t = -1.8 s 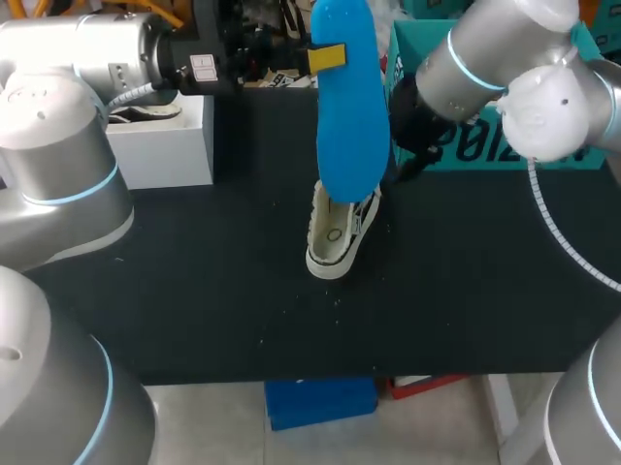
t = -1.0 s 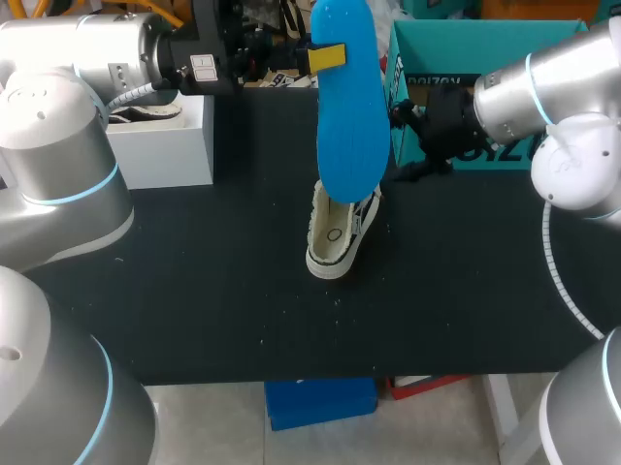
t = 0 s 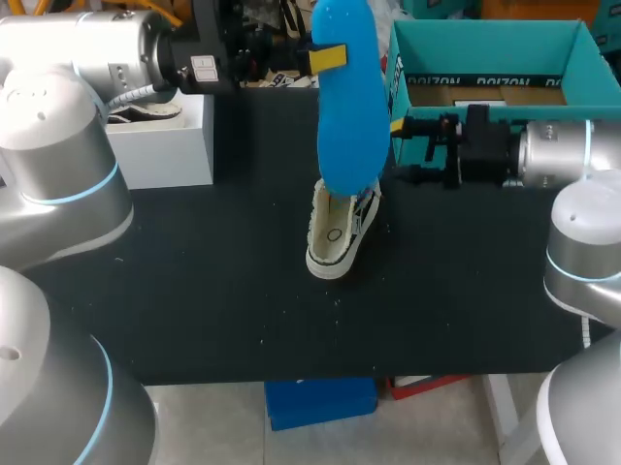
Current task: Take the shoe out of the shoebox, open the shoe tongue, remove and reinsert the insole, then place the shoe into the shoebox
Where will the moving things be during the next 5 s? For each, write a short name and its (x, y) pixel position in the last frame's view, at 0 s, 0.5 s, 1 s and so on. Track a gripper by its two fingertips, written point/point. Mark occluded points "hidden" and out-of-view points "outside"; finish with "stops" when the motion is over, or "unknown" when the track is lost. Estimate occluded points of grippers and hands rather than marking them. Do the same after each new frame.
white insole with blue underside: (350, 97) (355, 117) (361, 138) (366, 158) (360, 183) (355, 208) (349, 232) (334, 249) (333, 227) (335, 207) (339, 198)
robot's left gripper: (348, 43)/(347, 46) (373, 106)/(373, 112) (371, 127)/(370, 133) (383, 157)/(381, 164) (360, 208)/(358, 213) (355, 221)/(353, 226) (361, 261)/(360, 264) (344, 289)/(343, 291) (341, 270)/(340, 272) (345, 238)/(344, 240) (350, 229)/(349, 231)

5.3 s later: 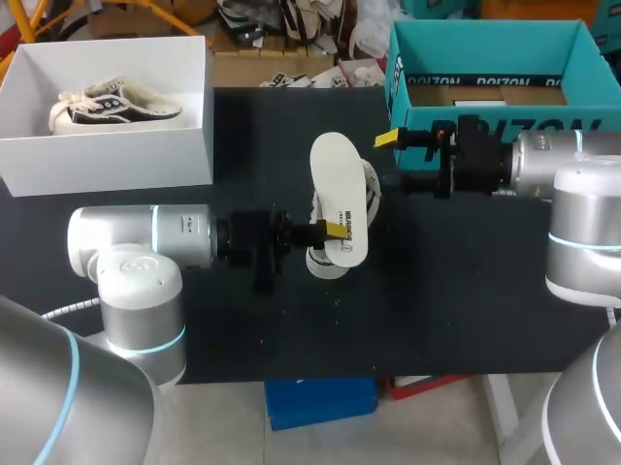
robot's left gripper: (350, 229)/(350, 231) (351, 229)/(350, 231) (351, 229)/(350, 231) (350, 229)/(349, 231) (340, 224)/(321, 238) (331, 213)/(292, 224) (338, 217)/(289, 226) (354, 213)/(299, 224) (365, 221)/(309, 226) (377, 216)/(323, 223) (373, 191)/(319, 199)
robot's right gripper: (375, 143)/(380, 177) (357, 165)/(362, 196) (341, 179)/(344, 192) (339, 186)/(340, 187) stops

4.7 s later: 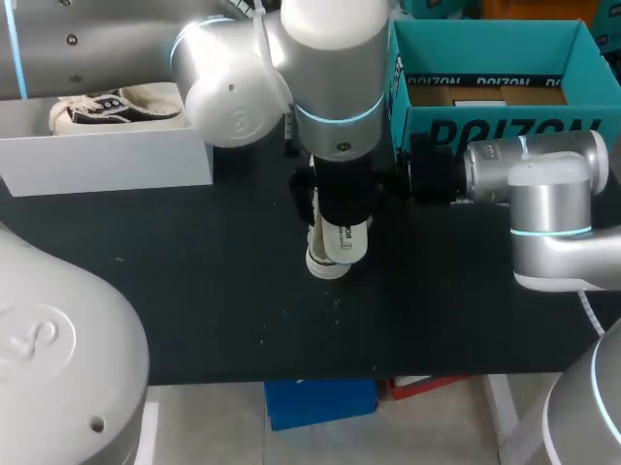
robot's left gripper: (376, 209)/(322, 216) (369, 176)/(316, 184) (351, 144)/(300, 153) (346, 124)/(296, 133) (347, 124)/(299, 134) (355, 151)/(304, 160) (365, 196)/(311, 205) (367, 207)/(314, 220) (334, 218)/(288, 236) (326, 219)/(286, 241) (323, 222)/(294, 251)

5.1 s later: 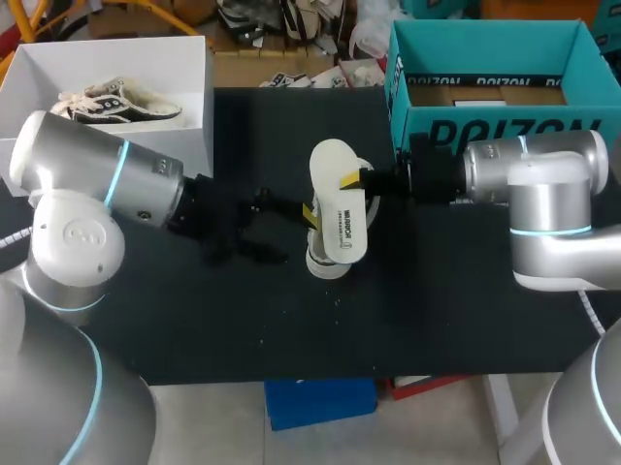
white insole with blue underside: (340, 201) (340, 201) (340, 201) (340, 201) (340, 200) (340, 199) (340, 199) (340, 200) (338, 198) (315, 237) (306, 255)
robot's left gripper: (320, 221)/(295, 252) (303, 214)/(294, 248) (300, 209)/(299, 239) (315, 189)/(312, 212) (336, 183)/(333, 196) (348, 185)/(346, 191) (347, 190)/(347, 194) (343, 196)/(342, 202) (342, 197)/(341, 199) (319, 236)/(318, 238) (296, 270)/(295, 272)
robot's right gripper: (339, 185)/(340, 187) (339, 185)/(340, 187) (339, 185)/(340, 187) (339, 185)/(340, 187) (339, 185)/(340, 187) (340, 185)/(340, 187) (341, 186)/(341, 188) (340, 185)/(340, 187) (343, 175)/(345, 185) (376, 151)/(389, 187) (410, 163)/(430, 200)

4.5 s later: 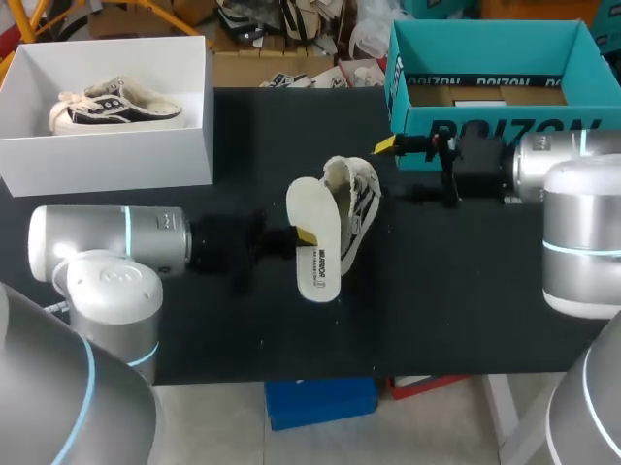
white insole with blue underside: (315, 237) (306, 255) (297, 272) (296, 276) (302, 270) (306, 261) (310, 250) (315, 241) (321, 235) (328, 228) (330, 226)
robot's left gripper: (319, 236)/(318, 238) (296, 270)/(295, 272) (292, 280)/(291, 282) (296, 267)/(295, 269) (305, 264)/(303, 266) (311, 258)/(309, 260) (312, 246)/(310, 248) (318, 234)/(316, 236) (329, 226)/(327, 227) (338, 215)/(336, 217) (335, 221)/(325, 227)
robot's right gripper: (376, 151)/(389, 187) (410, 163)/(430, 200) (435, 179)/(458, 218) (444, 182)/(467, 222) stops

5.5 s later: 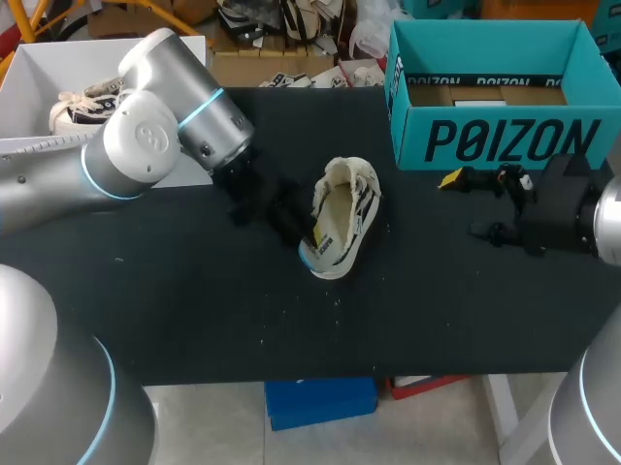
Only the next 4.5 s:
white insole with blue underside: (328, 228) (333, 222) (337, 219) (338, 217) stops
robot's left gripper: (324, 240)/(315, 245) (323, 236)/(320, 238) (333, 227)/(330, 229) (339, 218)/(336, 221) (338, 218)/(327, 226) (323, 228)/(315, 232) (321, 233)/(321, 233) (326, 238)/(326, 238) (331, 237)/(331, 237) (335, 240)/(335, 240)

